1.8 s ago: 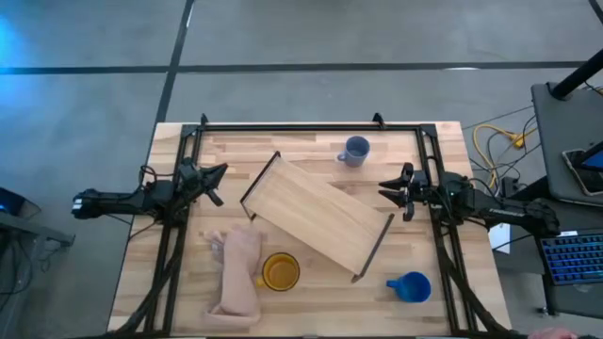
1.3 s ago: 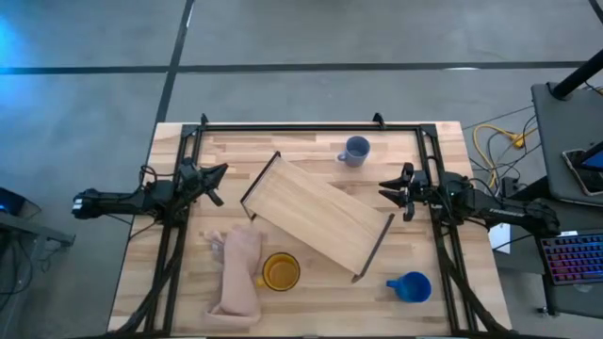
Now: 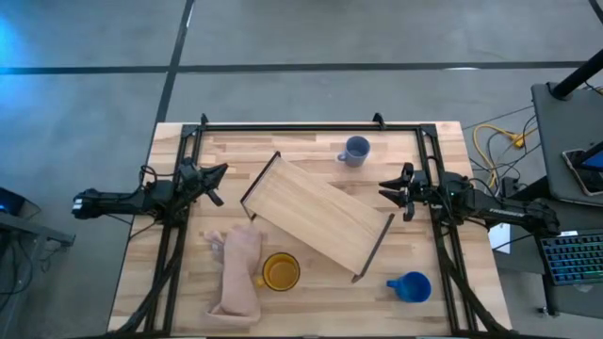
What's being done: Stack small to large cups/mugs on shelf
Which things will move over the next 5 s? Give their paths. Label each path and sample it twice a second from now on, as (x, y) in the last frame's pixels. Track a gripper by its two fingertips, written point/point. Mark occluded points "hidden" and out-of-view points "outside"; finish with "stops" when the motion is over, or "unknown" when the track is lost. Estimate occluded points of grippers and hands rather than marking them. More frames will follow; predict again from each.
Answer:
robot's right gripper: (378, 190)/(378, 184) (394, 160)/(395, 155) (402, 150)/(400, 148) (408, 157)/(404, 153) (423, 197)/(425, 194) (427, 259)/(430, 255) (439, 275)/(444, 272) (428, 281)/(439, 274) (424, 287)/(436, 282) (418, 287)/(430, 282) (419, 284)/(426, 282)

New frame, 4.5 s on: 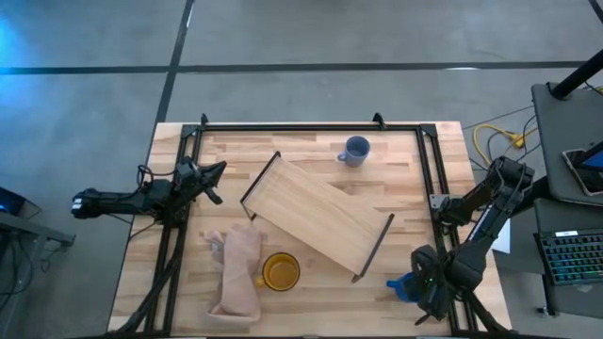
bright blue mug: (411, 287) (411, 287) (414, 288) (397, 269) (353, 201) (325, 195) (313, 194) (306, 192) stops
robot's left gripper: (226, 163)/(226, 163) (226, 163)/(226, 163) (222, 159)/(222, 159) (222, 158)/(222, 158) (223, 159)/(223, 159) (216, 152)/(216, 152) (216, 152)/(216, 152) (237, 175)/(237, 175) (245, 179)/(245, 179) (241, 174)/(241, 174) (265, 169)/(265, 169)
robot's right gripper: (418, 287)/(430, 282) (419, 284)/(426, 282) (428, 282)/(428, 282) (409, 257)/(409, 257) (366, 191)/(366, 191) (335, 181)/(335, 181) (329, 181)/(329, 181) (317, 179)/(317, 179) (314, 178)/(314, 178) (307, 175)/(312, 168) (335, 150)/(336, 149)

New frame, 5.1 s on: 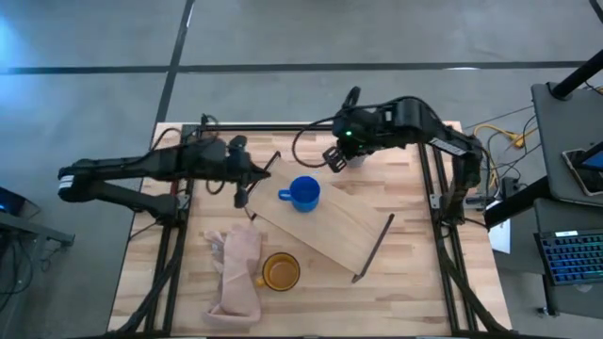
bright blue mug: (302, 194) (302, 194) (302, 194) (302, 194) (295, 189) (302, 178) (302, 178) (299, 181) (294, 186) (289, 188) (284, 191)
robot's left gripper: (271, 171)/(271, 171) (282, 181)/(282, 181) (286, 183)/(286, 183) (286, 187)/(286, 187) (283, 193)/(283, 193) (281, 187)/(281, 187) (281, 185)/(281, 185) (281, 184)/(281, 184) (274, 188)/(274, 188) (266, 187)/(266, 187) (263, 189)/(263, 189)
robot's right gripper: (338, 147)/(338, 147) (349, 178)/(349, 178) (326, 197)/(326, 197) (319, 201)/(319, 201) (315, 189)/(315, 189) (316, 187)/(316, 187) (328, 170)/(328, 170) (315, 168)/(315, 168) (298, 178)/(298, 178) (293, 181)/(293, 181) (307, 160)/(307, 160)

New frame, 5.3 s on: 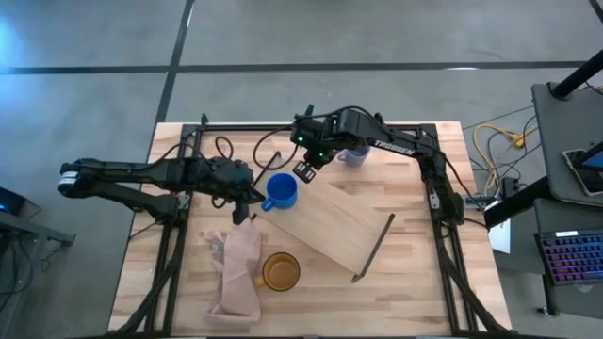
grey-blue mug: (355, 152) (355, 152) (355, 152) (355, 152) (355, 152) (355, 152) (355, 151) (357, 153) (349, 157) (341, 179) (328, 212)
robot's left gripper: (265, 195)/(265, 195) (266, 199)/(266, 199) (247, 183)/(247, 183) (232, 171)/(232, 171) (231, 170)/(231, 170) (229, 162)/(229, 162) (227, 160)/(227, 160) (226, 160)/(226, 160) (227, 163)/(227, 163) (227, 165)/(227, 165) (228, 168)/(228, 168)
robot's right gripper: (310, 161)/(310, 161) (317, 155)/(317, 155) (352, 137)/(352, 137) (361, 139)/(372, 135) (363, 146)/(373, 139) (362, 143)/(371, 138) (359, 144)/(365, 141) (364, 143)/(365, 143) (372, 131)/(372, 131) (347, 170)/(347, 170) (332, 198)/(332, 198)

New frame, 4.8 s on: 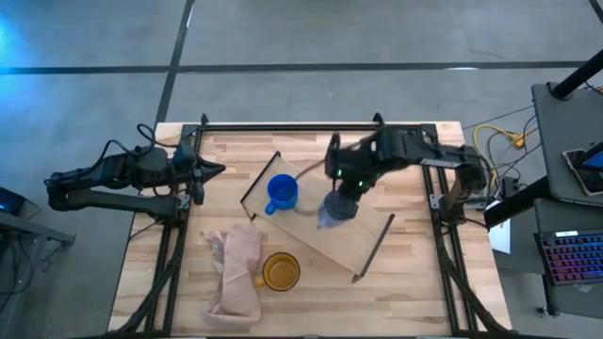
grey-blue mug: (336, 209) (315, 217) (320, 216) stops
robot's left gripper: (227, 166)/(227, 166) (230, 171)/(230, 171) (234, 173)/(234, 173) (235, 172)/(235, 172) (235, 172)/(235, 172) (235, 172)/(235, 172) (235, 172)/(235, 172) (236, 185)/(236, 185) (231, 219)/(231, 219) (242, 268)/(242, 268) (249, 288)/(249, 288)
robot's right gripper: (342, 193)/(342, 193) (321, 201)/(321, 201) (328, 198)/(328, 198) (329, 194)/(329, 194) (329, 197)/(329, 196) (326, 202)/(326, 201) (323, 201)/(325, 196) (327, 186)/(331, 180) (336, 218)/(339, 213) (359, 271)/(363, 265) (346, 302)/(350, 297)

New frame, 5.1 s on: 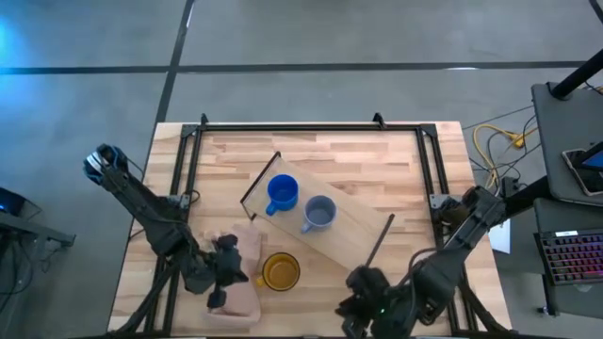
yellow mug: (280, 272) (280, 272) (280, 272) (280, 272) (282, 272) (285, 272) (308, 286) stops
robot's left gripper: (249, 281)/(249, 281) (241, 264)/(241, 264) (232, 257)/(232, 257) (236, 262)/(236, 262) (254, 266)/(254, 266) (272, 267)/(272, 267) (291, 295)/(291, 295) (285, 285)/(285, 285) (241, 260)/(241, 260) (214, 237)/(214, 237) (198, 204)/(198, 204)
robot's right gripper: (337, 310)/(340, 305) (313, 293)/(316, 289) (316, 276)/(318, 274) (310, 312)/(313, 312) (295, 312)/(298, 312) (298, 313)/(298, 313) (310, 312)/(310, 312) (337, 308)/(338, 308) (327, 312)/(327, 312) (317, 298)/(317, 298) (305, 287)/(306, 286)

